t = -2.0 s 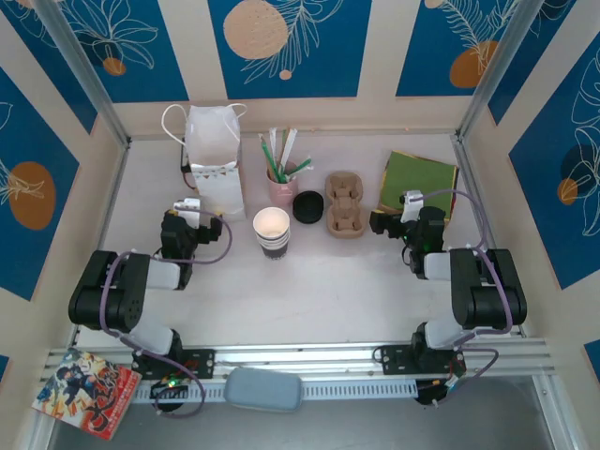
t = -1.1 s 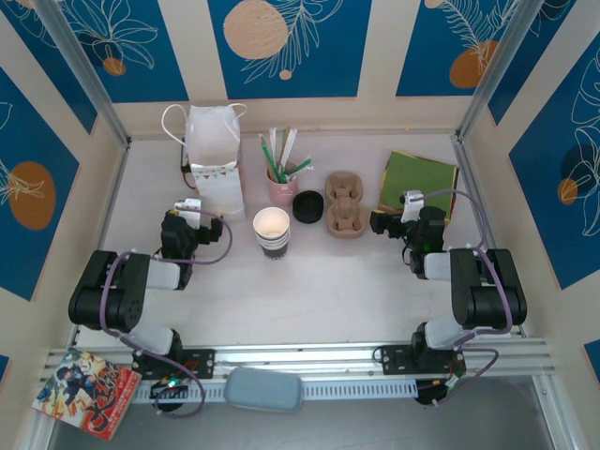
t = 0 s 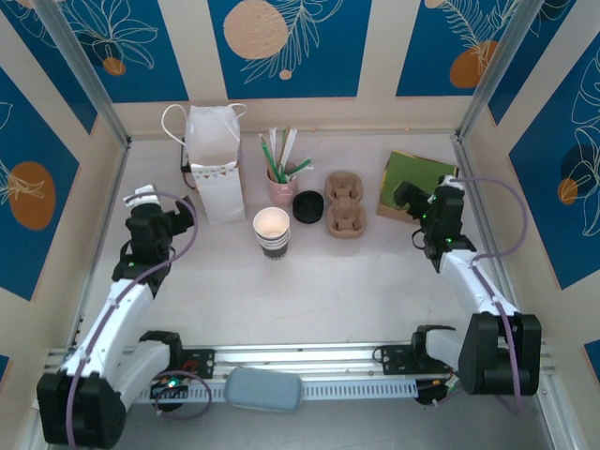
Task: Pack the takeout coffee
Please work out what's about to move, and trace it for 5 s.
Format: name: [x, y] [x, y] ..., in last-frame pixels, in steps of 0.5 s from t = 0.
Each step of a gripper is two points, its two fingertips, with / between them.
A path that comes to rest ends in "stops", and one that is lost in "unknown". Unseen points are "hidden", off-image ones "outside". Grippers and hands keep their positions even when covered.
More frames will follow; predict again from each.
black paper coffee cup: [272, 227] [272, 227] [272, 227] [272, 227] [272, 227] [269, 222] [265, 216] [263, 204] [261, 191] [262, 189] [280, 229]
stack of paper cups: [273, 236] [273, 236] [273, 236] [273, 236] [273, 236] [270, 232] [266, 226] [265, 220] [264, 214] stops
robot's left gripper: [146, 213]/[180, 201] [162, 224]/[192, 207] [208, 237]/[243, 225] [238, 228]/[265, 223] [250, 228]/[261, 226] [255, 228]/[259, 227] [247, 217]/[250, 217] [246, 201]/[248, 201] [243, 197]/[244, 197] [236, 182]/[237, 182] [258, 219]/[260, 219]
robot's right gripper: [406, 188]/[434, 203] [376, 179]/[402, 193] [345, 193]/[375, 197] [334, 201]/[362, 200] [330, 204]/[359, 201] stops

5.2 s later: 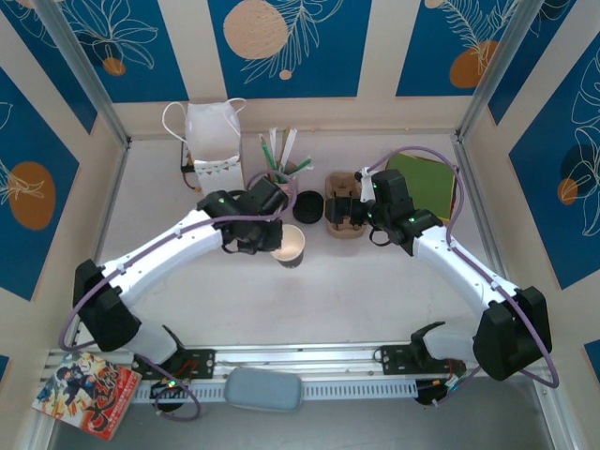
black paper coffee cup: [288, 246] [299, 265] stops
robot's left gripper: [270, 243]/[271, 243] [282, 261]/[284, 262] [282, 263]/[287, 263] [280, 253]/[298, 254] [255, 227]/[290, 224] [219, 206]/[254, 203] [214, 210]/[249, 209] stops
robot's right gripper: [330, 207]/[360, 204] [331, 208]/[361, 206] [331, 208]/[361, 206] [328, 207]/[347, 206] [321, 200]/[333, 199] [318, 201]/[326, 202] [323, 209]/[330, 210] [319, 202]/[327, 203] [320, 199]/[327, 200] [320, 203]/[327, 204] [323, 204]/[325, 204]

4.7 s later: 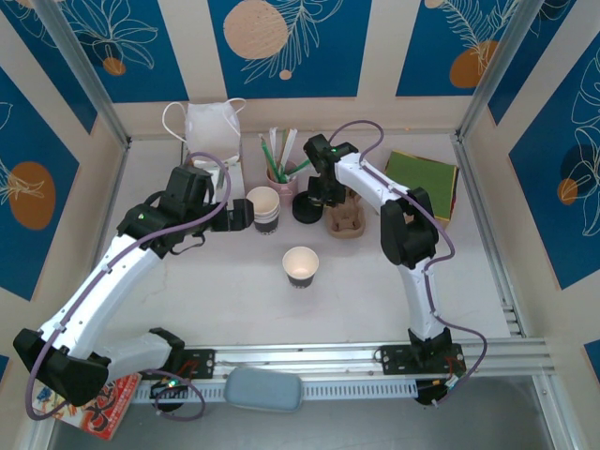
black plastic lid: [307, 205] [308, 202] [312, 193] [317, 195] [316, 172] [311, 169] [306, 166] stops
robot's left gripper: [211, 212]/[247, 210] [211, 212]/[247, 211] [213, 212]/[248, 211] [232, 203]/[261, 194] [268, 188]/[281, 170] [287, 173]/[290, 152] [295, 171]/[295, 149] [297, 172]/[297, 151] [297, 176]/[298, 155] stops
robot's right gripper: [321, 204]/[326, 204] [323, 204]/[324, 204] [327, 198]/[328, 198] [332, 201]/[332, 201] [324, 179]/[325, 180] [314, 169]/[314, 169] [308, 171]/[308, 171] [306, 171]/[306, 171] stops

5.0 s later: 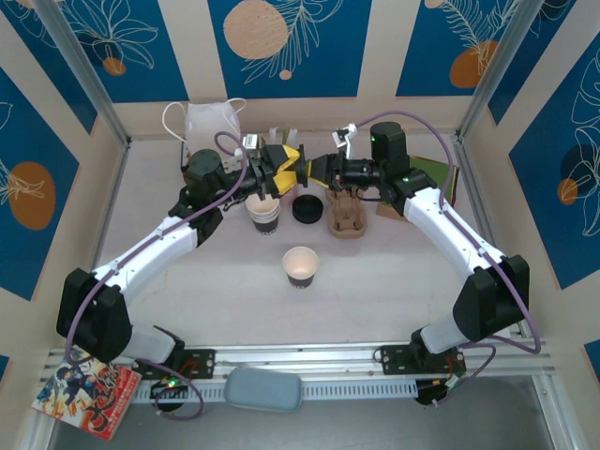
black plastic lid: [302, 166] [295, 181] [294, 214] [293, 247] [297, 261] stops
robot's left gripper: [298, 173]/[298, 157] [289, 187]/[294, 172] [278, 221]/[295, 215] [277, 249]/[297, 251] [287, 253]/[309, 260] [289, 254]/[310, 263] [290, 255]/[310, 265] stops
robot's right gripper: [303, 172]/[306, 175] [319, 169]/[329, 176] [326, 183]/[347, 192] [333, 213]/[355, 219] [342, 222]/[366, 227] stops

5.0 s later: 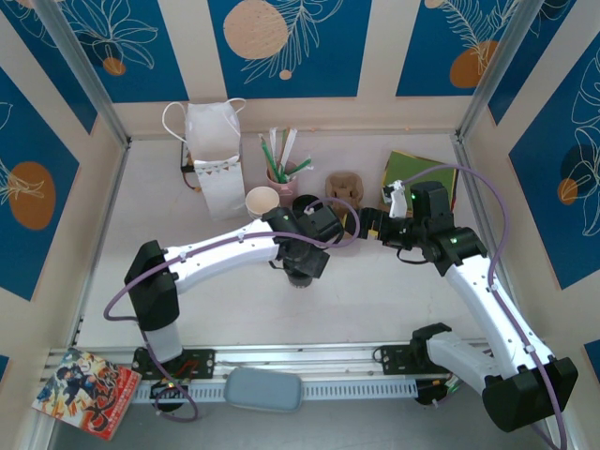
robot's left gripper: [289, 253]/[314, 266] [288, 251]/[316, 264] [268, 250]/[294, 252] [272, 259]/[289, 256] [274, 260]/[290, 258] stops
robot's right gripper: [345, 223]/[370, 229] [345, 223]/[369, 229] [336, 232]/[354, 237] [317, 254]/[330, 256] [311, 256]/[323, 256] [311, 255]/[320, 255] [311, 255]/[320, 255] [311, 255]/[320, 256] [311, 256]/[320, 256] [311, 256]/[320, 256] [312, 257]/[325, 257]

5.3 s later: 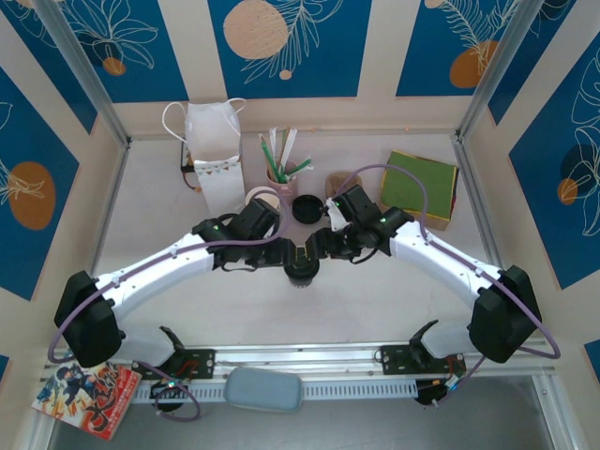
robot's left gripper: [276, 259]/[292, 257] [281, 254]/[301, 254] [285, 251]/[313, 258] [287, 253]/[317, 263] [289, 255]/[316, 265] [289, 256]/[314, 265] [290, 256]/[313, 264] [288, 256]/[314, 265] [288, 256]/[314, 265] [288, 255]/[312, 264] [288, 252]/[311, 261]
robot's right gripper: [309, 253]/[325, 253] [327, 243]/[351, 246] [341, 246]/[370, 253] stops

